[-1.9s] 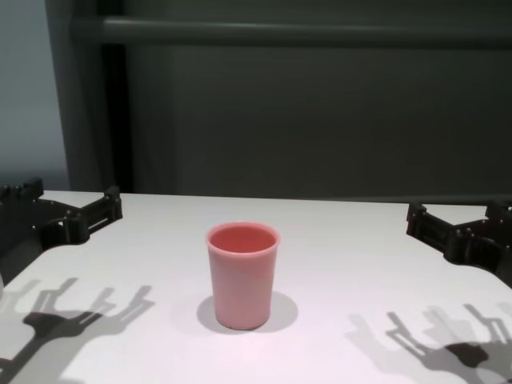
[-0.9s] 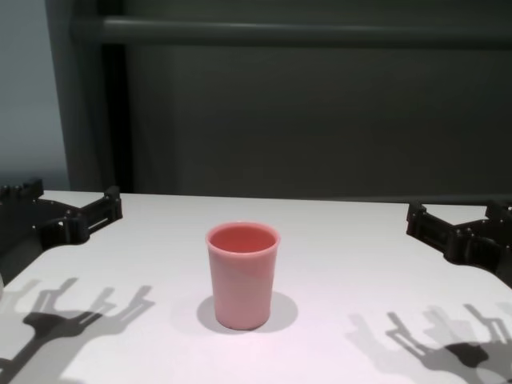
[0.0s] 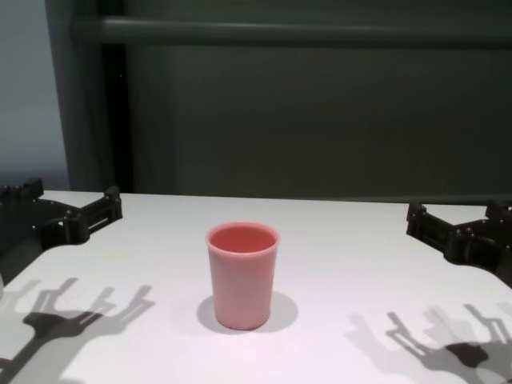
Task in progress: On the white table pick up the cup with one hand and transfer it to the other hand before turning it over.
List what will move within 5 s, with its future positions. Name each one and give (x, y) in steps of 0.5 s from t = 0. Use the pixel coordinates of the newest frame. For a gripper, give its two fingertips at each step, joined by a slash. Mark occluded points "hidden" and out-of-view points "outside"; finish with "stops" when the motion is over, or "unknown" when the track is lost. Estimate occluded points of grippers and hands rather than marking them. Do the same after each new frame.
robot's left gripper: (40, 180)/(110, 187) (40, 180)/(110, 187) (40, 180)/(110, 187) (40, 180)/(110, 187) (40, 180)/(110, 187) (40, 180)/(110, 187) (40, 180)/(110, 187) (40, 180)/(110, 187) (40, 180)/(111, 187) (50, 164)/(120, 175) (72, 102)/(140, 132)

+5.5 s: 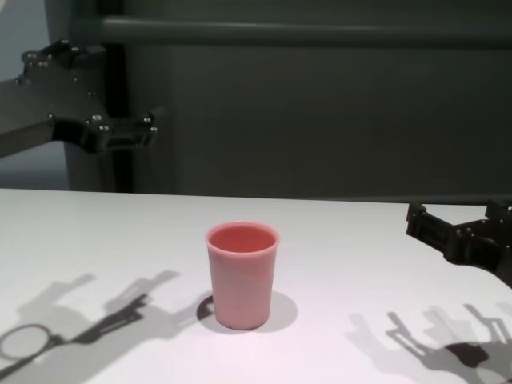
robot's left gripper: (109, 35)/(165, 91) outside/(202, 69) (230, 12)/(228, 105) (257, 78)/(225, 164) (263, 122)/(211, 195) (274, 163)/(210, 224) (281, 200)/(212, 253) (281, 227)/(213, 275) (271, 233)/(204, 278) (258, 238)/(191, 281) (248, 250)/(180, 293)

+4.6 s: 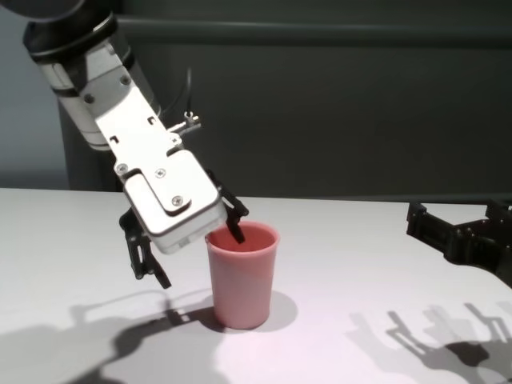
pink plastic cup: (242, 274) (242, 274) (242, 274) (242, 274) (242, 274) (242, 274) (236, 264) (237, 245) (244, 222) (252, 198) (271, 128)
robot's left gripper: (255, 240)/(188, 283) (247, 252)/(179, 295) (251, 252)/(184, 296) (256, 250)/(191, 295) (254, 251)/(193, 293) (246, 258)/(203, 288) (233, 265)/(214, 277) (225, 267)/(220, 270) (232, 260)/(227, 264) (244, 225)/(241, 230) (271, 148)/(269, 153)

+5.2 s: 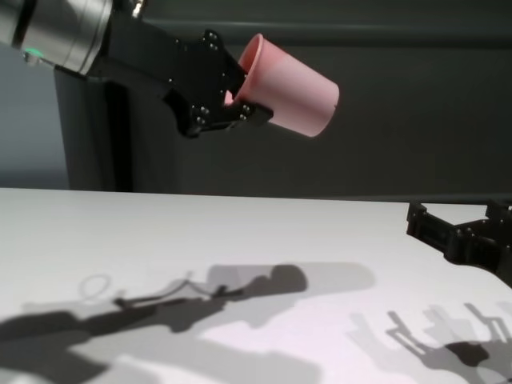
pink plastic cup: (282, 87) (294, 46) (306, 30) (312, 31) (317, 32) (320, 30) (325, 26) (328, 16) stops
robot's left gripper: (278, 116)/(277, 122) (290, 65)/(291, 70) (304, 40)/(306, 45) (313, 42)/(315, 46) (313, 40)/(316, 44) (316, 38)/(318, 41) (320, 33)/(322, 37) (320, 25)/(322, 28) stops

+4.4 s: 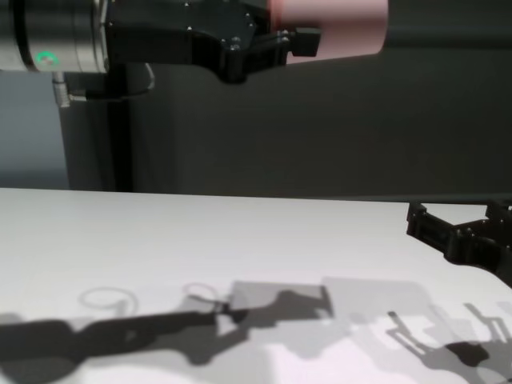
robot's right gripper: (419, 209)/(494, 206) (419, 208)/(494, 206) (437, 202)/(510, 207) (475, 177)/outside (506, 143)/outside outside outside outside (507, 34)/(495, 108) (462, 18)/(448, 94) (426, 2)/(411, 80)

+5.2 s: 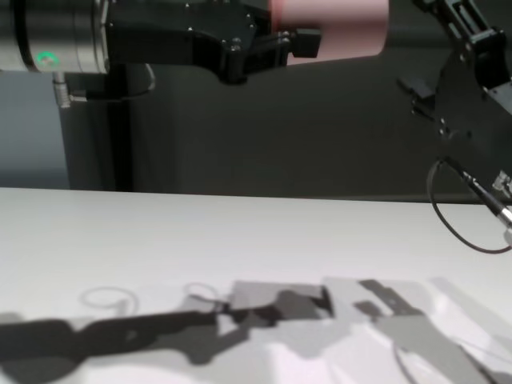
robot's right gripper: outside/(403, 76) outside/(394, 61) outside/(382, 47) outside/(370, 47) outside/(358, 51) outside/(349, 52) outside/(342, 52) outside/(340, 51) outside/(340, 45) stops

